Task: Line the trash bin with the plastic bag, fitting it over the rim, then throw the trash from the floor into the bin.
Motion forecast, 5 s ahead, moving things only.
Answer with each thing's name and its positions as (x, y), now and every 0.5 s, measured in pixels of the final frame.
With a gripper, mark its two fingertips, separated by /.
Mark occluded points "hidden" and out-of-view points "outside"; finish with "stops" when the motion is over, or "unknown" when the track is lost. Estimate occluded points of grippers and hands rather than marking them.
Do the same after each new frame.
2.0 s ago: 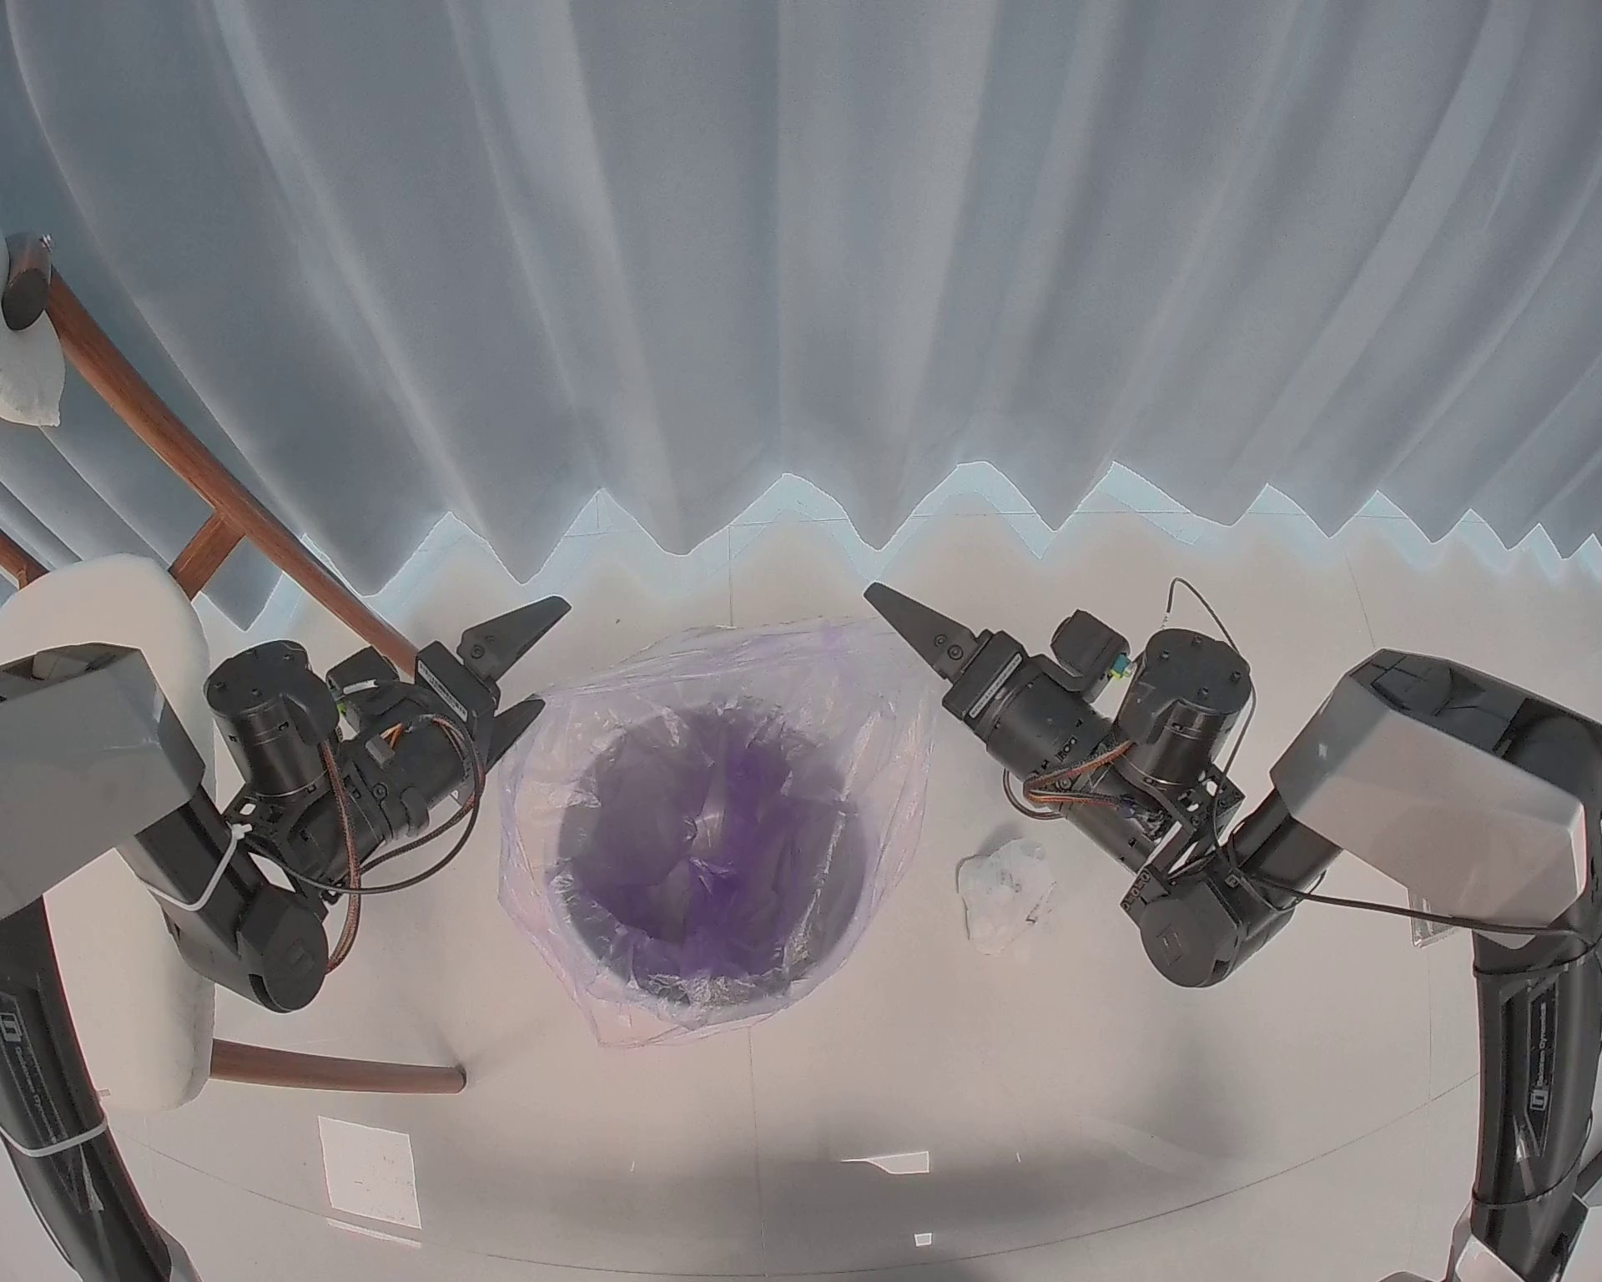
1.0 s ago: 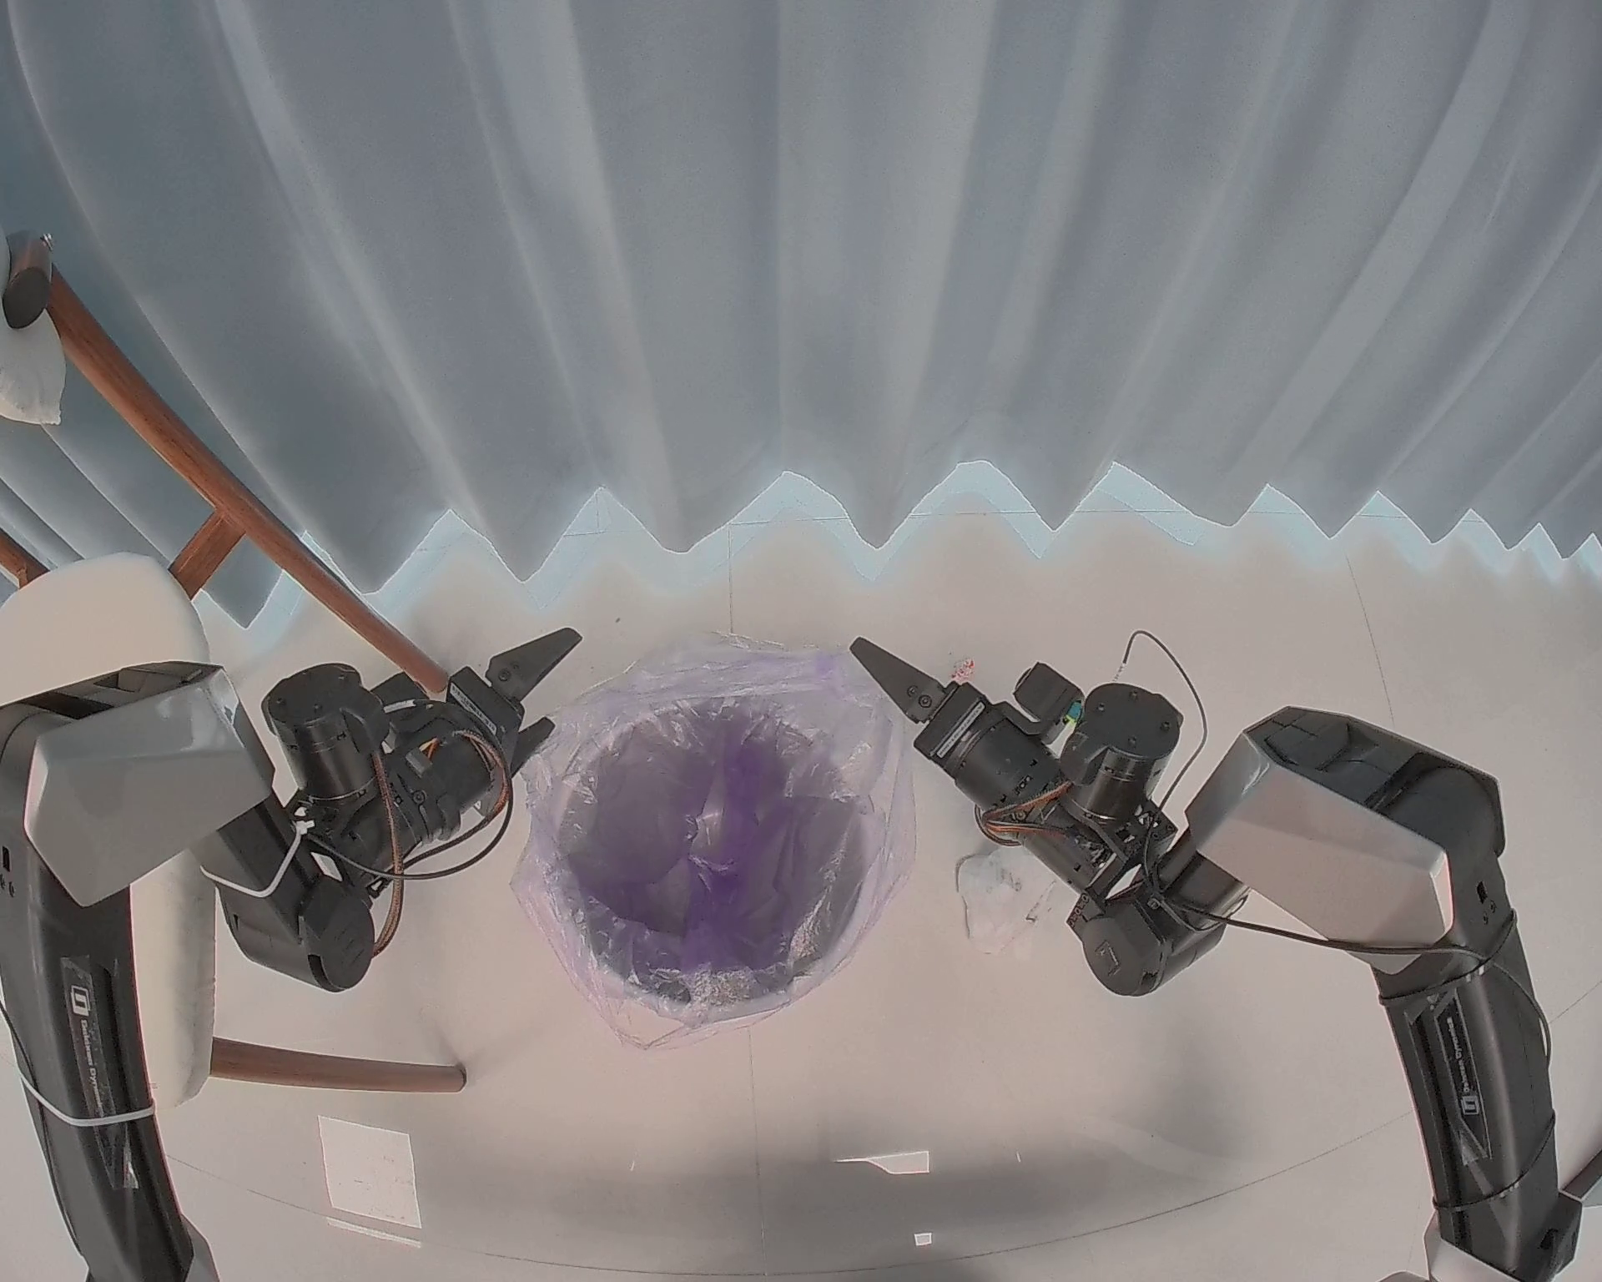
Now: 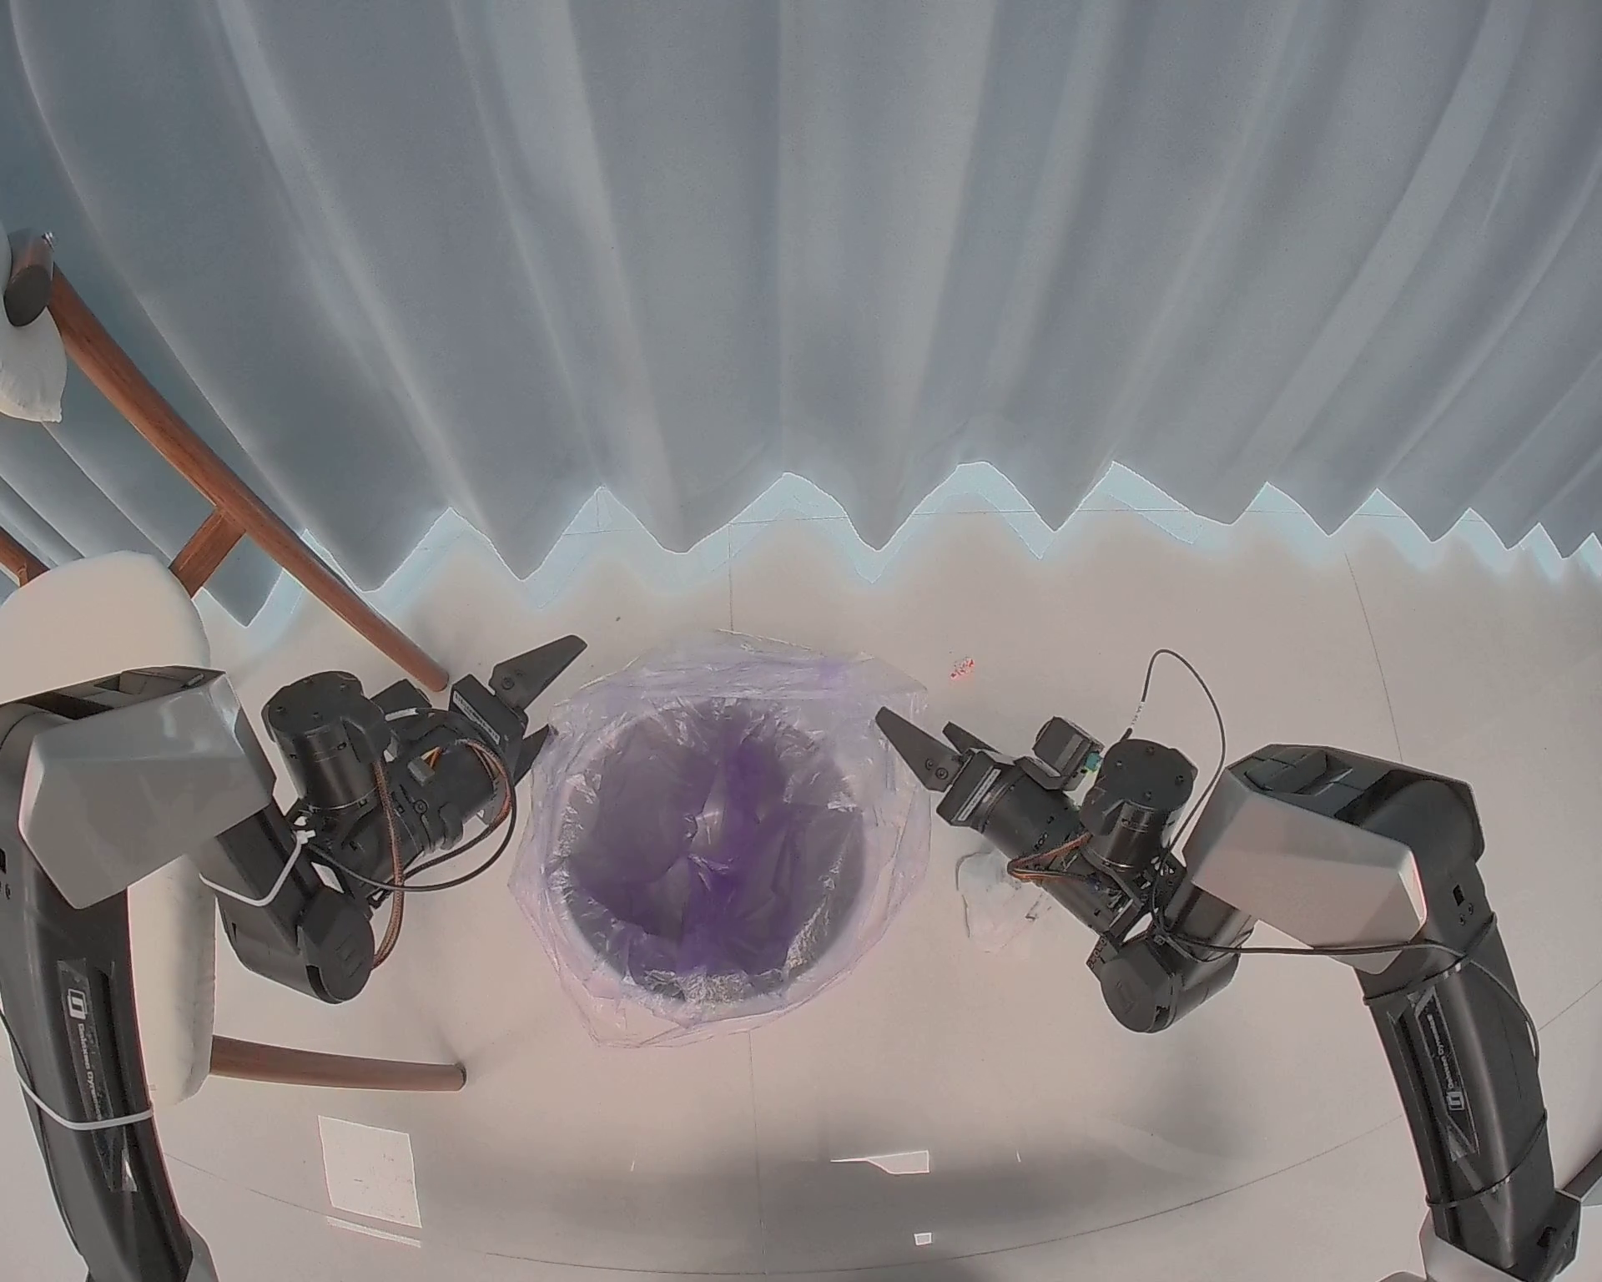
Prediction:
robot's left gripper: (551, 730)/(577, 648) (543, 721)/(574, 642) (540, 727)/(571, 652) (521, 741)/(555, 668) (516, 810)/(594, 794) (515, 781)/(581, 743) (500, 790)/(563, 750) (493, 832)/(554, 792) (503, 851)/(566, 812) (469, 813)/(536, 770) (452, 690)/(506, 662)
robot's right gripper: (882, 724)/(945, 740) (842, 712)/(904, 719) (878, 673)/(945, 697) (880, 714)/(946, 736) (878, 715)/(945, 736) (878, 717)/(945, 738) (878, 733)/(945, 753) (880, 765)/(946, 785) (916, 770)/(982, 794) (936, 739)/(1001, 764) (966, 719)/(1030, 745)

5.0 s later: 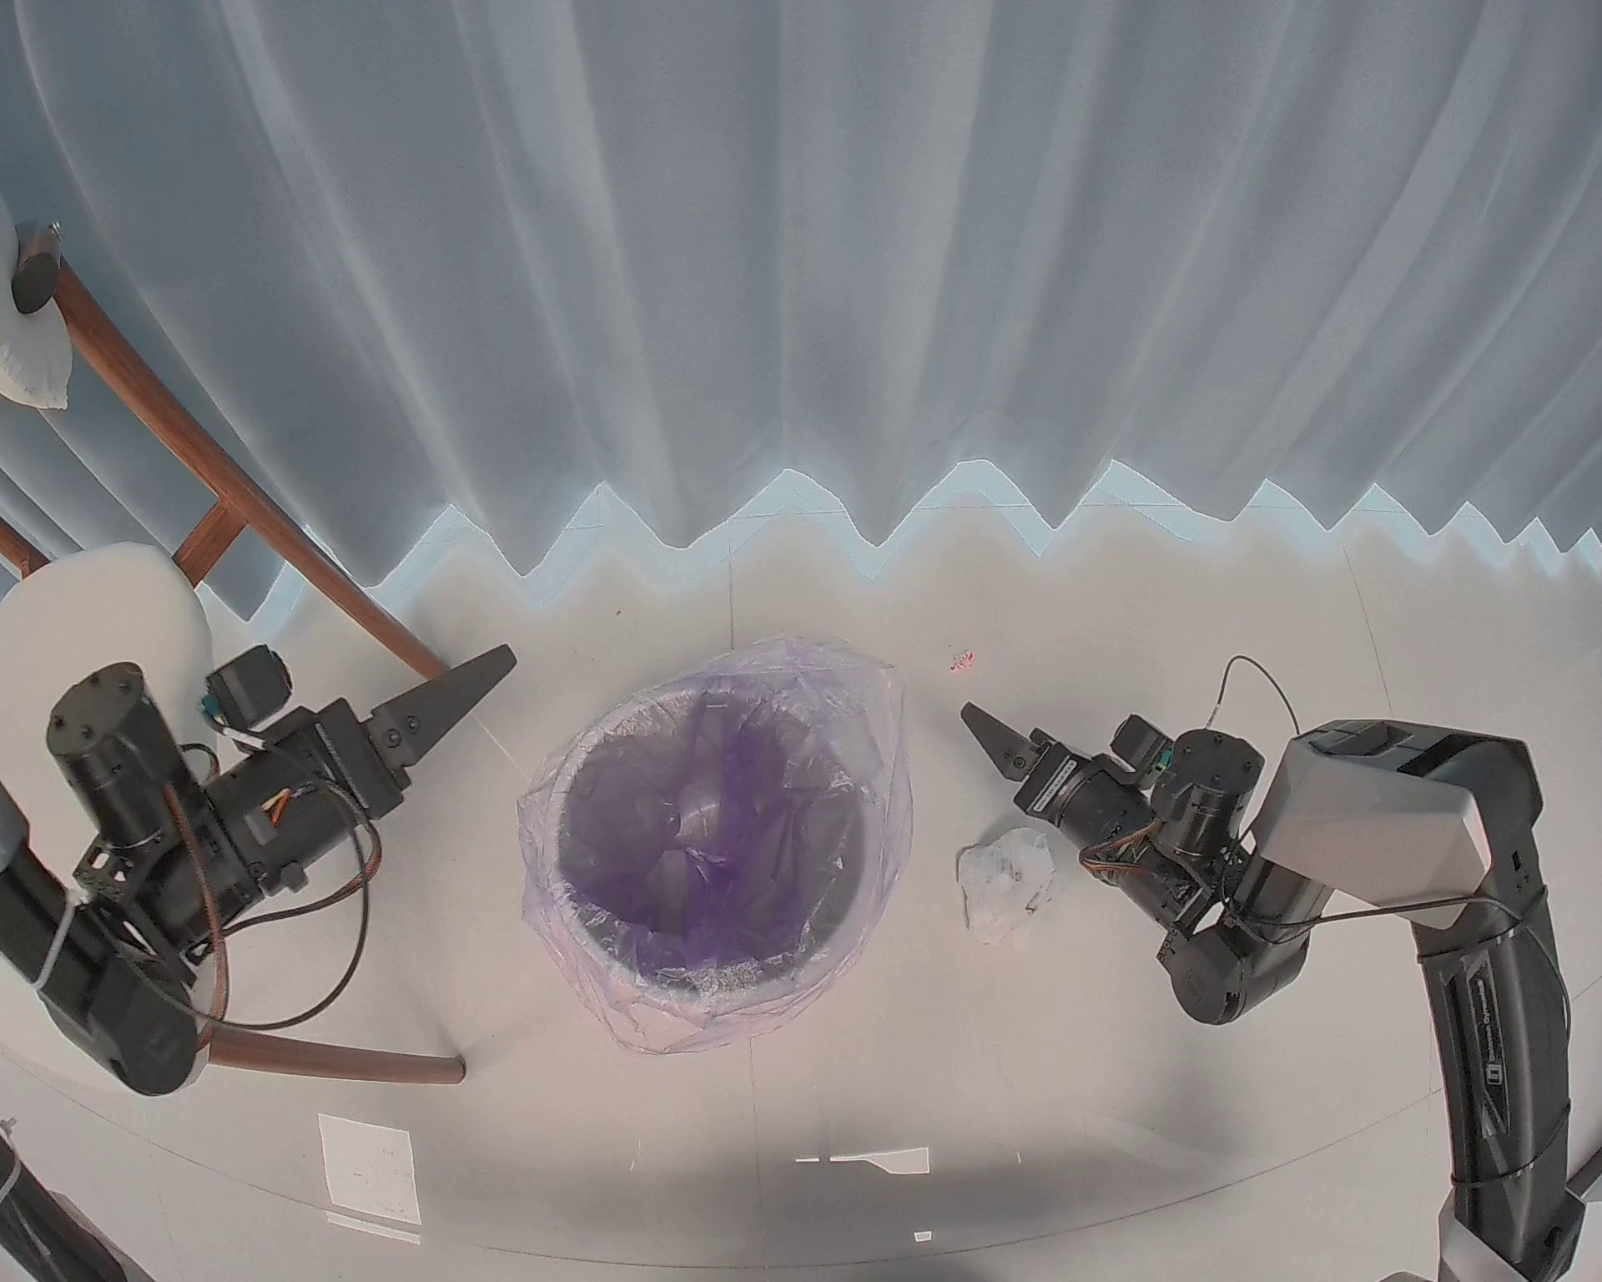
purple plastic bag: (716, 844) (716, 844) (716, 844) (716, 844) (713, 845) (711, 845) (712, 838) (713, 832) (714, 814) (715, 751) (716, 714)
crumpled white paper: (1006, 884) (1006, 884) (1006, 884) (1006, 884) (1006, 884) (1006, 882) (1005, 873) (1004, 864) (1004, 847) (1004, 798) (1004, 769)
robot's left gripper: (452, 690)/(506, 662) (418, 656)/(447, 739) (400, 688)/(407, 828) (385, 700)/(385, 854) (389, 716)/(391, 873) (391, 722)/(393, 879) (396, 733)/(400, 890) (411, 731)/(414, 886) (498, 790)/(523, 899) (562, 927)/(648, 972) (557, 930)/(644, 949)
robot's right gripper: (966, 719)/(1030, 745) (933, 688)/(1000, 704) (916, 658)/(980, 667) (868, 732)/(934, 729) (854, 745)/(893, 745) (886, 751)/(890, 752) (888, 800)/(892, 800) (896, 752)/(953, 767) (963, 705)/(1031, 742) (1000, 660)/(1072, 689) (998, 659)/(1073, 681)

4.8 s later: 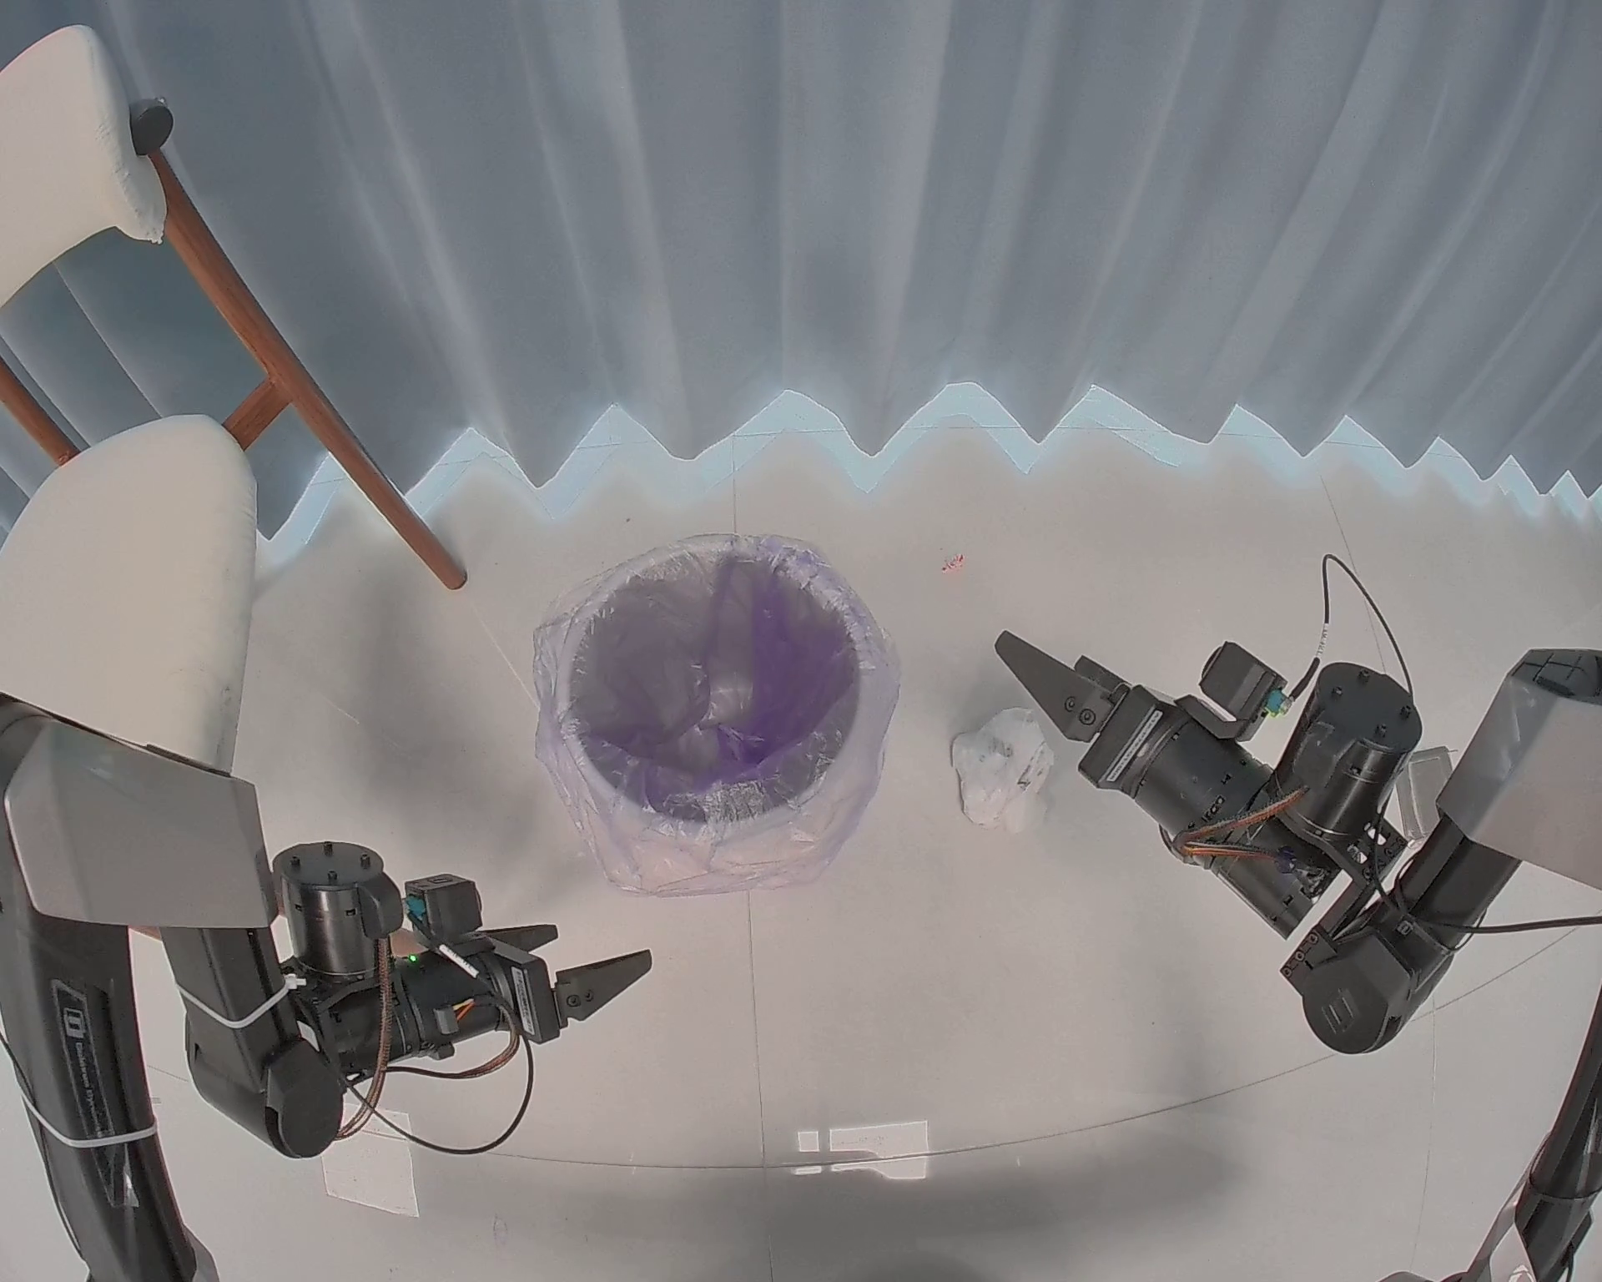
robot's left gripper: (556, 934)/(645, 961) (558, 915)/(641, 923) (559, 876)/(637, 861) (579, 858)/(583, 857) (588, 898)/(592, 897) (588, 903)/(592, 902) (541, 885)/(618, 865) (505, 717)/(571, 703) (441, 500)/(463, 467) (236, 422)/(103, 445) (176, 445)/(4, 488)
robot's right gripper: (1002, 654)/(1076, 678) (989, 663)/(1065, 683) (988, 663)/(1065, 682) (985, 665)/(1063, 683) (984, 668)/(1062, 686) (982, 676)/(1060, 694) (963, 741)/(1043, 753) (901, 855)/(985, 860) (877, 915)/(963, 917) (821, 884)/(906, 884) (780, 853)/(866, 859)

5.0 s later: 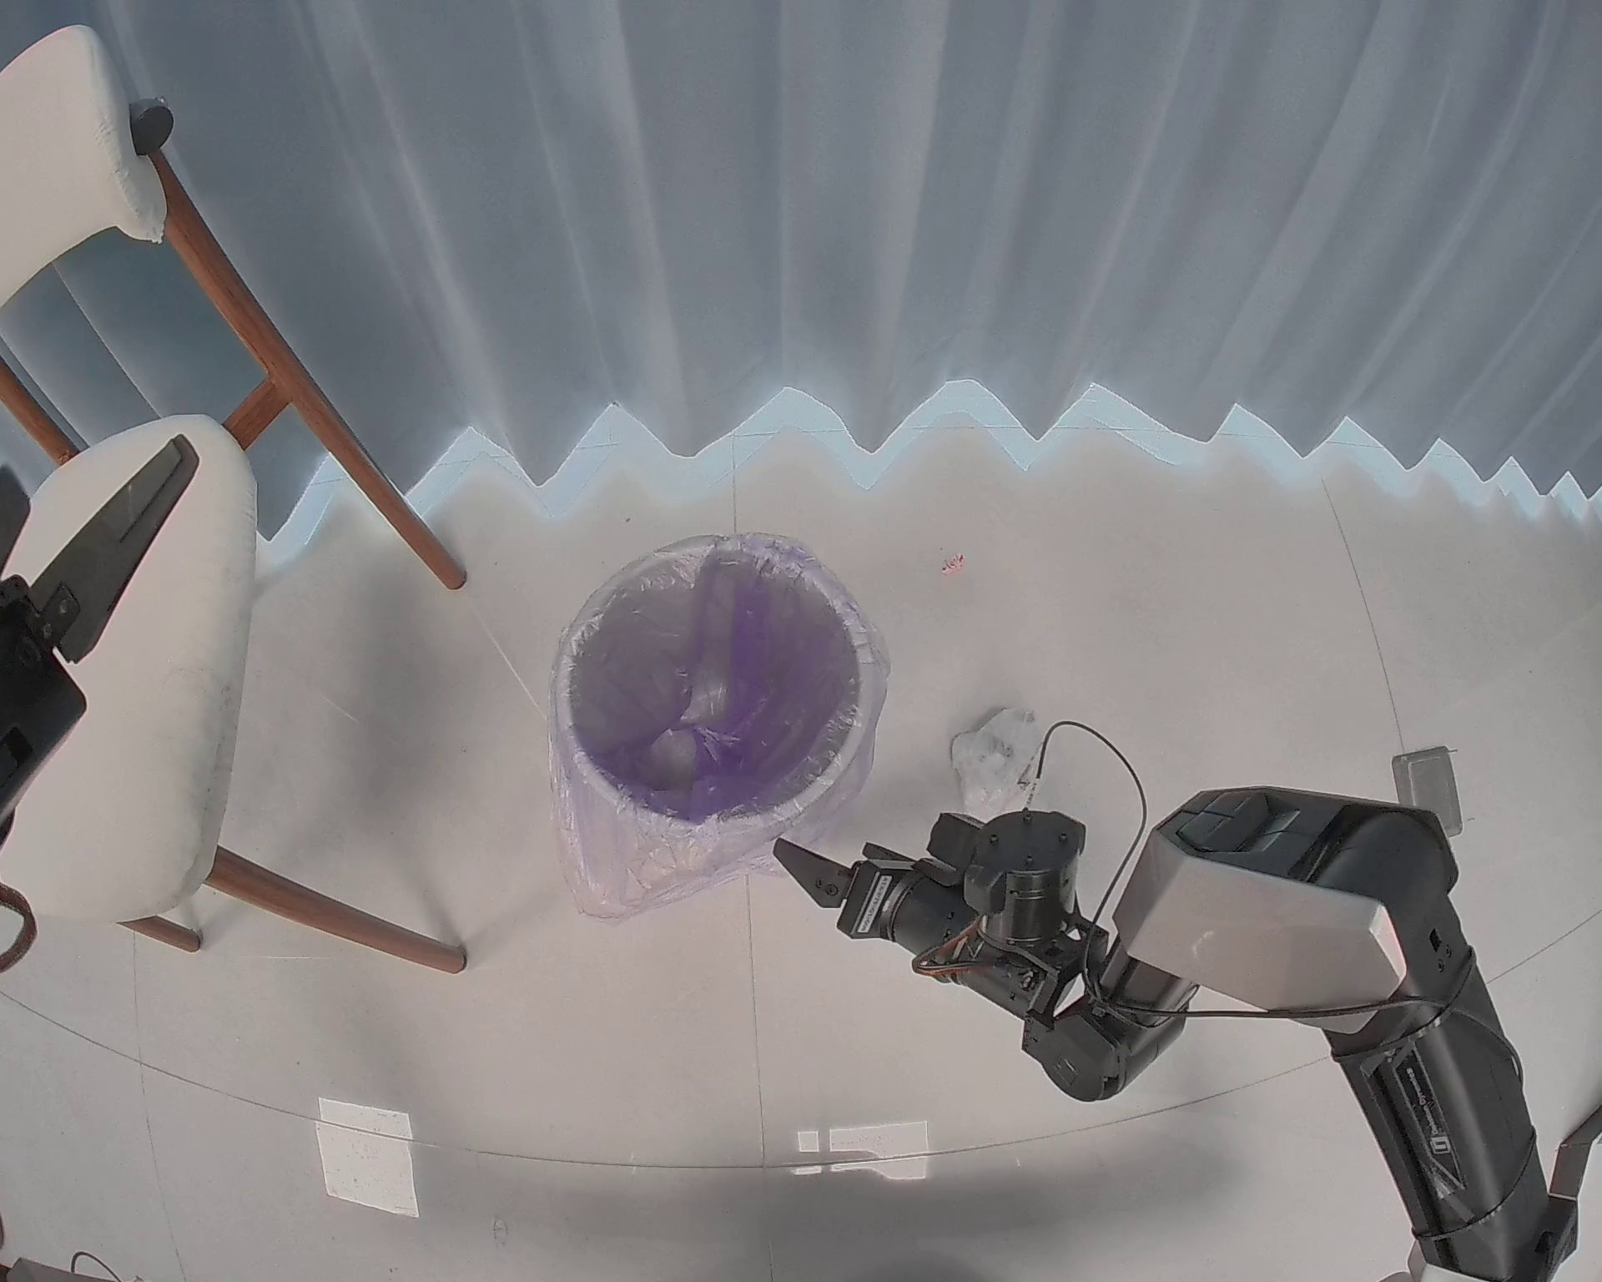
purple plastic bag: (716, 719) (721, 716) (726, 714) (721, 714) (633, 716) (591, 730) (575, 732) (597, 716) (615, 723) (626, 764) (636, 805)
crumpled white paper: (1004, 769) (1004, 769) (1004, 769) (1004, 769) (924, 769) (888, 783) (872, 786) (887, 772) (874, 762) (820, 757) (765, 753)
robot's left gripper: (176, 445)/(4, 488) (167, 436)/outside (175, 441)/(4, 481) (264, 464)/(196, 512) (303, 473)/(272, 518) (285, 458)/(244, 499) (284, 455)/(231, 482) (283, 470)/(231, 505) (281, 463)/(221, 497) (277, 536)/(252, 562) (269, 550)/(205, 602)
robot's right gripper: (780, 853)/(866, 859) (805, 839)/(891, 860) (830, 834)/(911, 866) (907, 728)/(994, 756) (958, 679)/(1048, 679) (928, 727)/(1017, 723) (875, 772)/(964, 763) (868, 751)/(958, 746) (925, 728)/(931, 729) (941, 667)/(948, 669) (838, 672)/(845, 675)

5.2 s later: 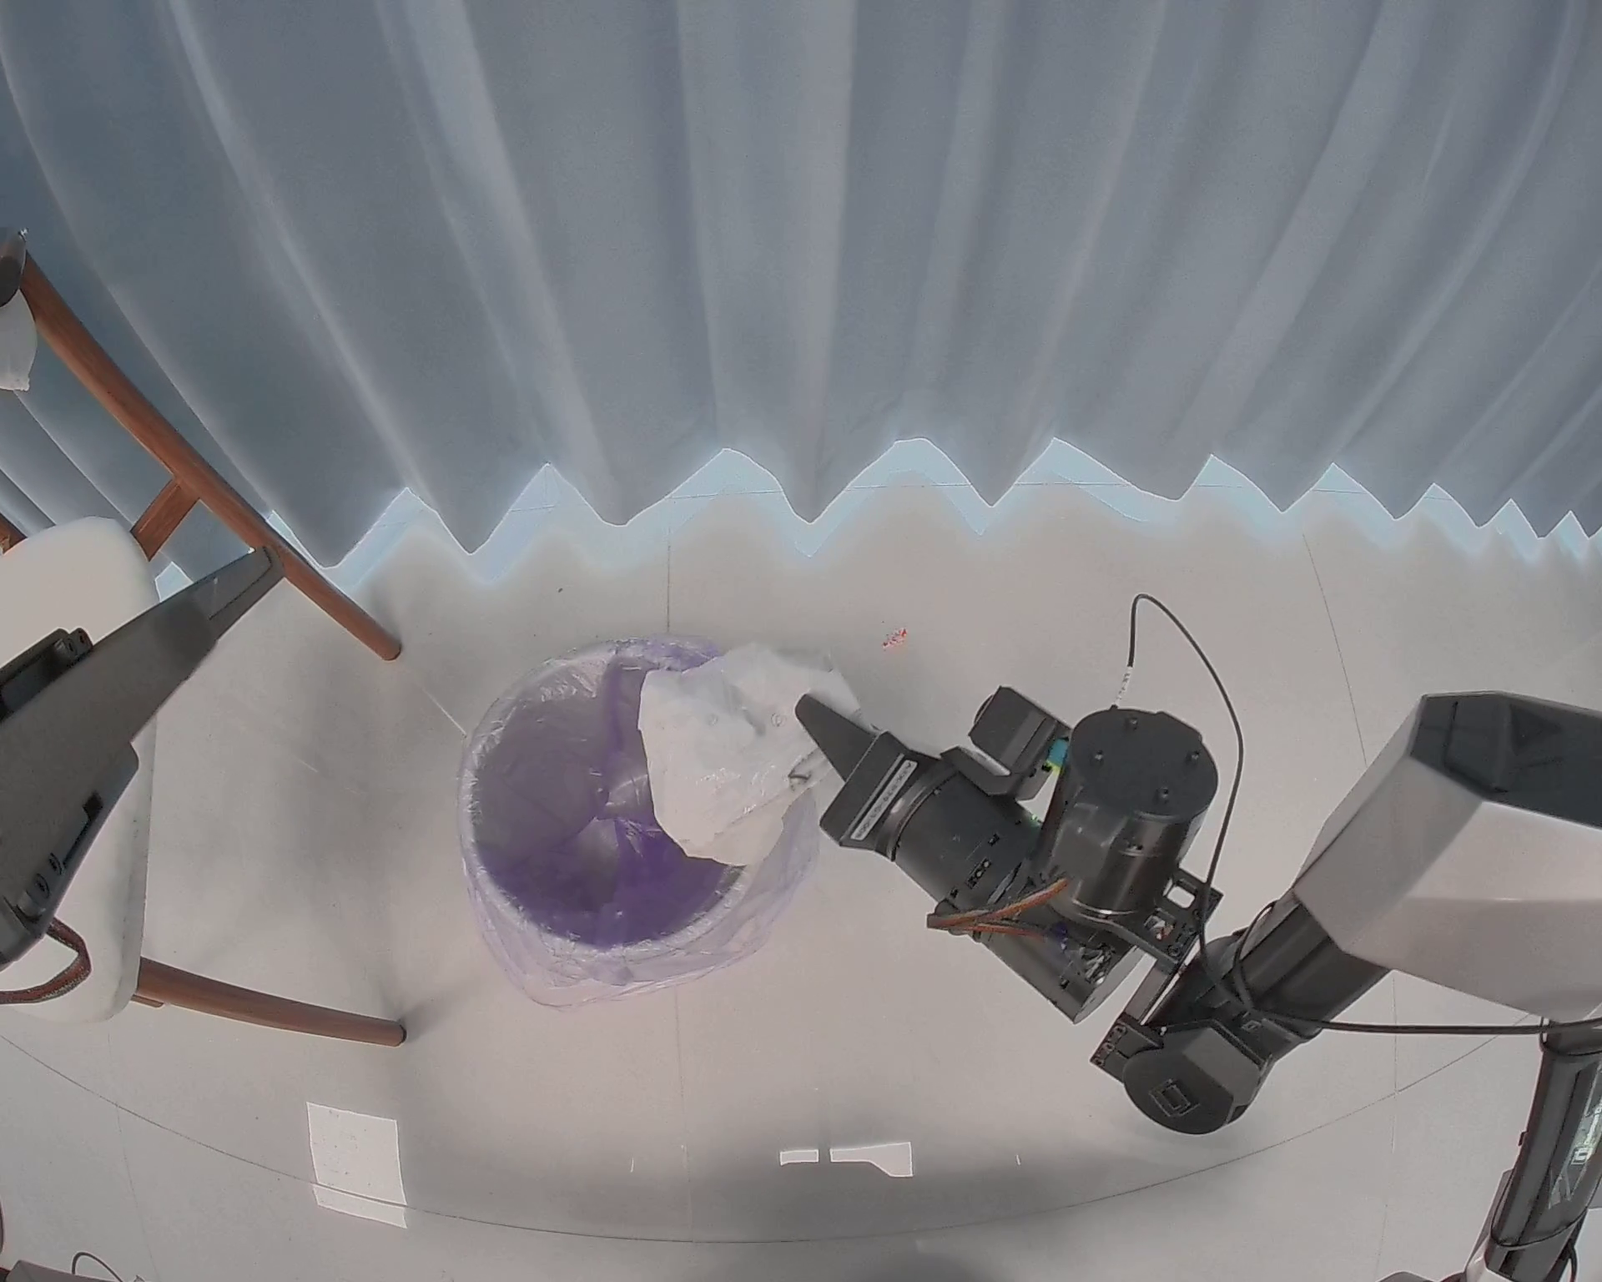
purple plastic bag: (641, 821) (741, 824) (771, 839) (776, 836) (778, 831) stops
crumpled white paper: (743, 751) (723, 774) (784, 786) (811, 841) stops
robot's left gripper: (267, 555)/(187, 618) (259, 550)/(183, 609) (248, 549)/(164, 614) (247, 549)/(163, 613) (182, 502)/(90, 549) (60, 552)/(33, 569) (34, 779)/(64, 885) (224, 1120)/outside (105, 1079)/(234, 1156) (122, 1087)/(250, 1183) (47, 1070)/(161, 1116)
robot's right gripper: (806, 716)/(814, 718) (778, 744)/(786, 745) (828, 765)/(836, 766) (786, 798)/(864, 802) (870, 677)/(981, 690) (1312, 665)/(1393, 654) (1511, 896)/(1577, 843) (1499, 1076)/(1580, 1006) (1516, 1071)/(1593, 1005) (1500, 1093)/(1576, 1017) (1503, 1083)/(1579, 1023)

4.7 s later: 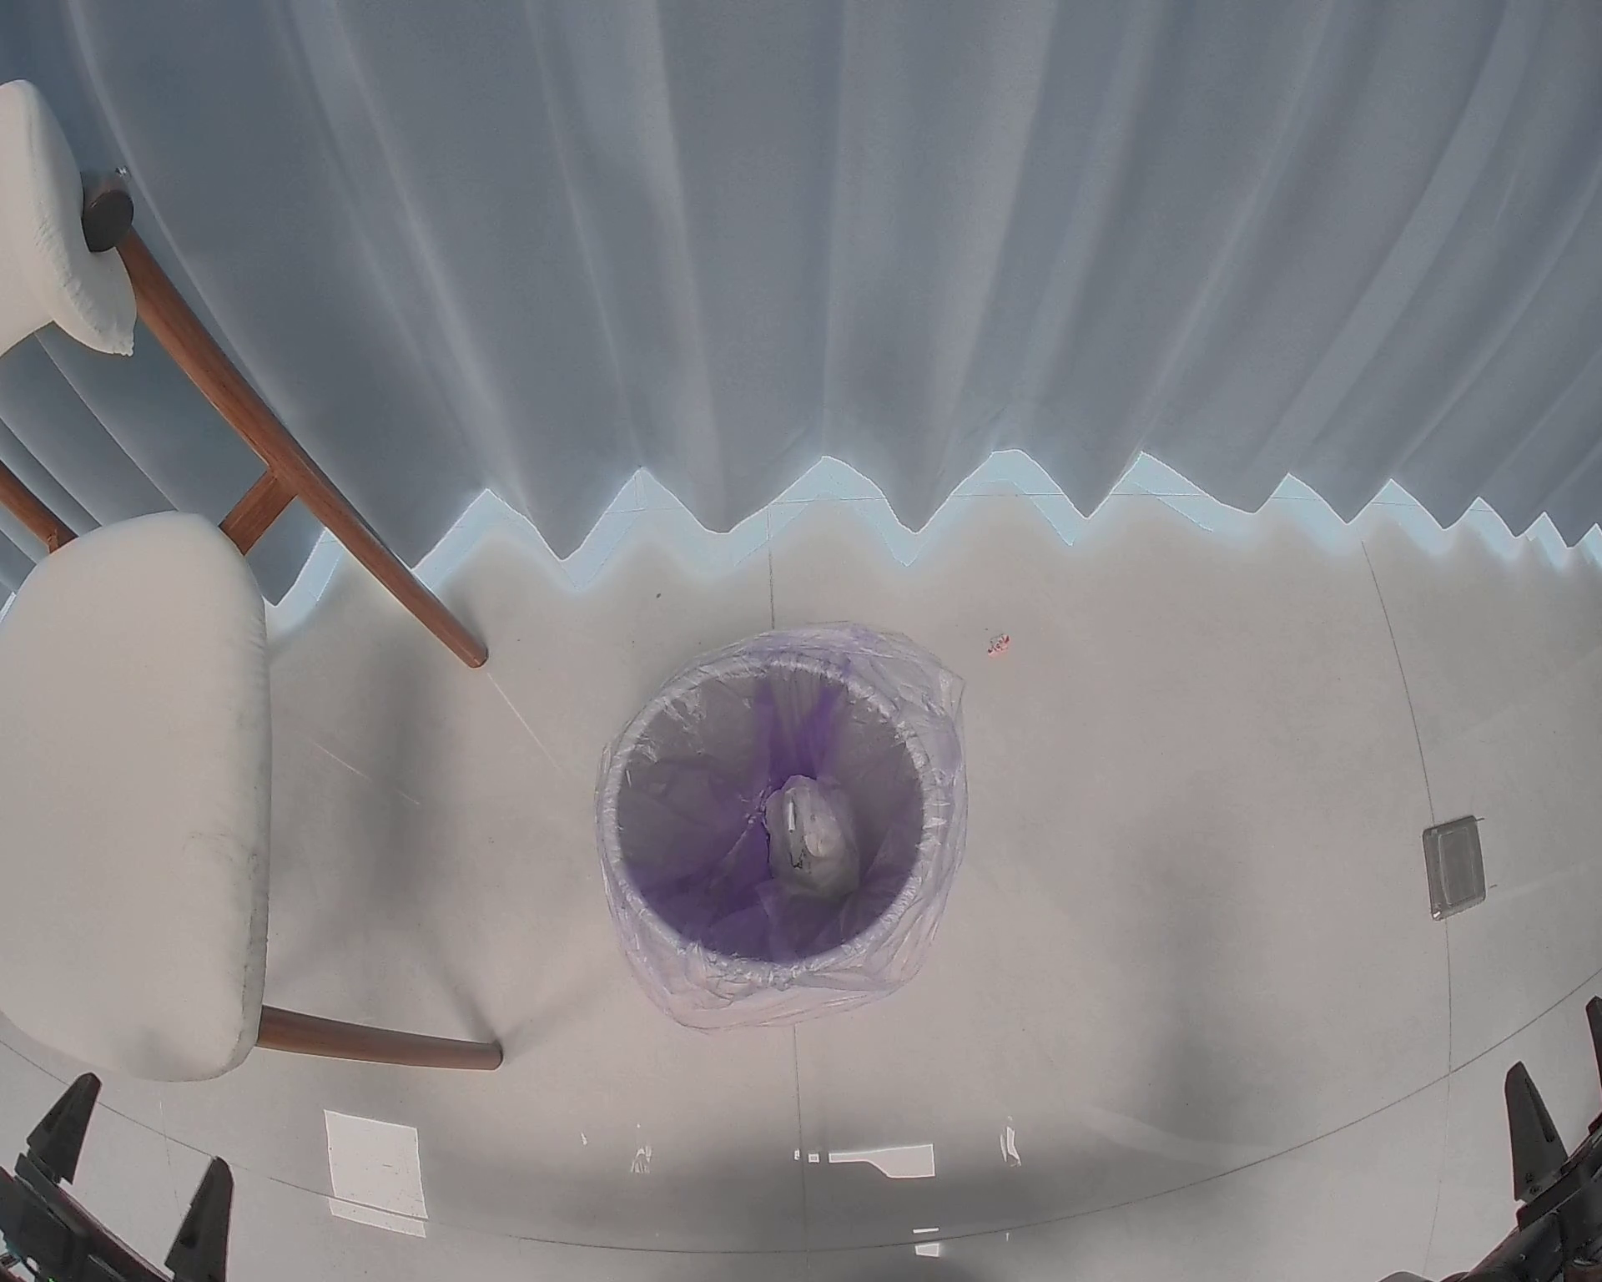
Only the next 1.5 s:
robot's left gripper: (98, 1080)/(222, 1163) (81, 1079)/(202, 1148) (64, 1076)/(178, 1128) (69, 1071)/(190, 1137)

